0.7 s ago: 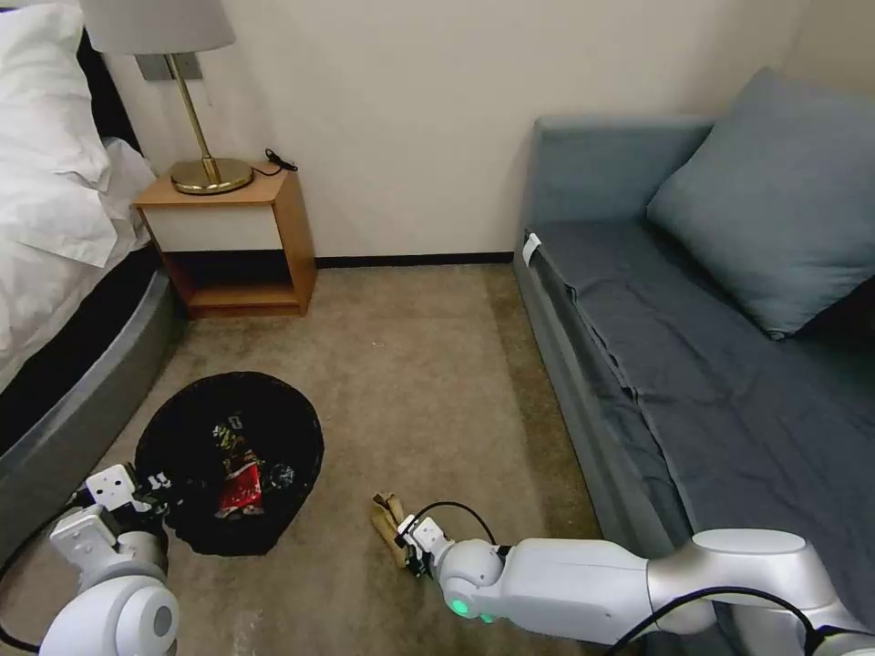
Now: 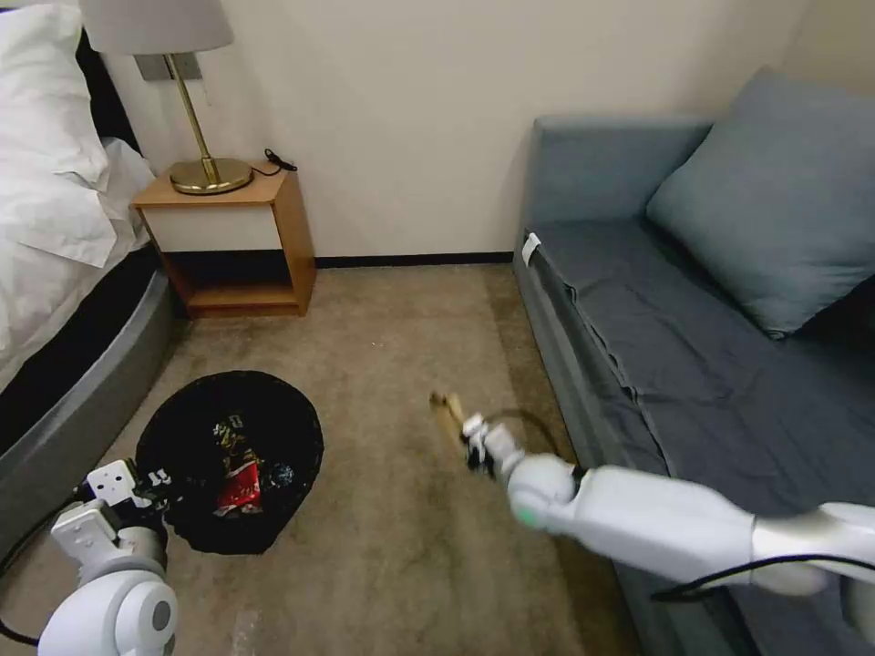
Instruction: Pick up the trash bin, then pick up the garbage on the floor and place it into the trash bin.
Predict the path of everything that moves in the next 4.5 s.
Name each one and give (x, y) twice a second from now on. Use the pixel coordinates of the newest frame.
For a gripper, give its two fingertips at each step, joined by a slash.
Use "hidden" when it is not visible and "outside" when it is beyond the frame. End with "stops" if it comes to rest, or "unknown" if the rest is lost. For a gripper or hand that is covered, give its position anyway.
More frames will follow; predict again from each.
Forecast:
black-lined trash bin: (230, 462) (237, 459) (244, 456) (256, 463) (274, 485) (282, 504) stops
banana peel: (453, 421) (375, 428) (298, 435) (261, 454) (283, 493) (296, 519) stops
robot's left gripper: (151, 467)/(153, 466) (164, 461)/(165, 460) (169, 456)/(171, 455) (177, 456)/(178, 456) (203, 478)/(204, 477) (219, 521)/(220, 520) (213, 522)/(220, 516) (166, 493)/(205, 469) (165, 415)/(233, 403) (192, 407)/(261, 401)
robot's right gripper: (462, 467)/(462, 467) (345, 350)/(345, 350) (267, 449)/(267, 450) (281, 439)/(254, 459) (313, 350)/(252, 382) (331, 355)/(274, 384) (343, 359)/(290, 387) (350, 357)/(300, 383) (527, 252)/(465, 269) (668, 319)/(586, 326)

